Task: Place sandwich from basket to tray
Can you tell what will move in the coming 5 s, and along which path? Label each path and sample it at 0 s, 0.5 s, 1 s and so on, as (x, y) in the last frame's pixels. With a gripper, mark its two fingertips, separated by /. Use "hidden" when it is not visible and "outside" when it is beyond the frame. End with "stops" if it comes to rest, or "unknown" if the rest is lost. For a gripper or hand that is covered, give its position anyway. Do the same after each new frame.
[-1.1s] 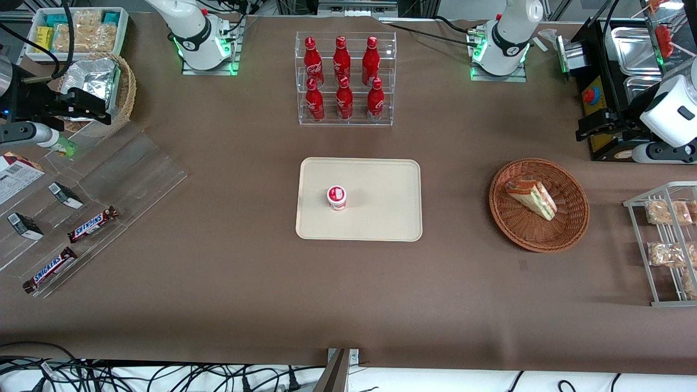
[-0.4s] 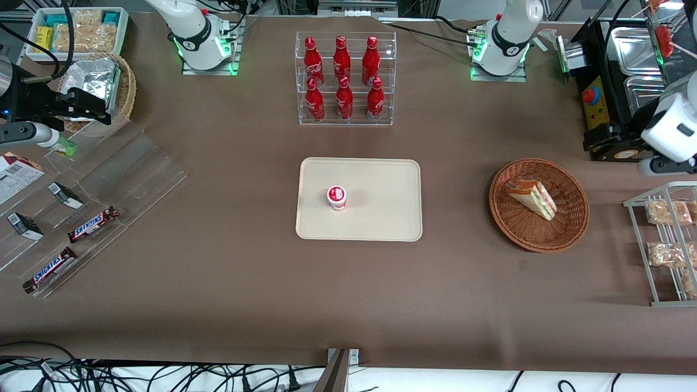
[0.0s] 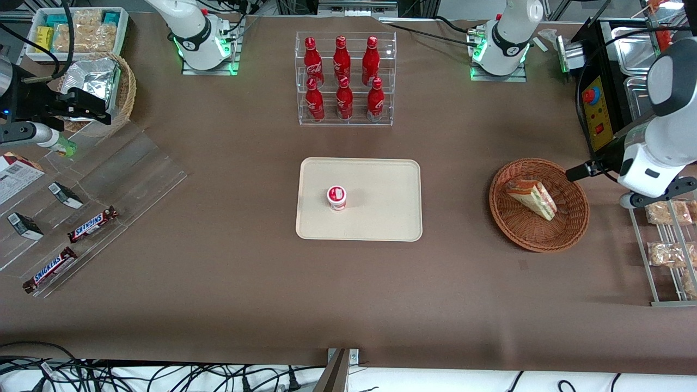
wrapped triangular sandwich: (533, 198) (533, 198) (533, 198) (533, 198) (533, 198) (534, 198) (547, 196) (545, 191) (488, 184) (437, 182) (393, 186)
gripper: (570, 176)/(605, 164) (555, 194)/(582, 175) (538, 199)/(559, 179) (529, 203)/(548, 184) (525, 205)/(543, 186) (528, 201)/(536, 193) (548, 193)/(553, 189) (543, 187)/(549, 184) (482, 174)/(490, 173) (420, 167)/(427, 167) (386, 173)/(393, 173)

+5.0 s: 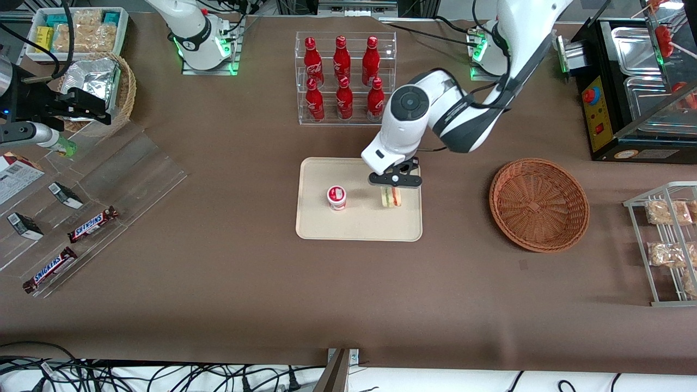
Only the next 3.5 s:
gripper: (385, 174)/(392, 174) (383, 184)/(389, 185) (382, 185)/(389, 186) (377, 192)/(402, 192) (414, 205)/(448, 196) (467, 197)/(503, 180) (505, 192)/(543, 178) (568, 173)/(610, 167)

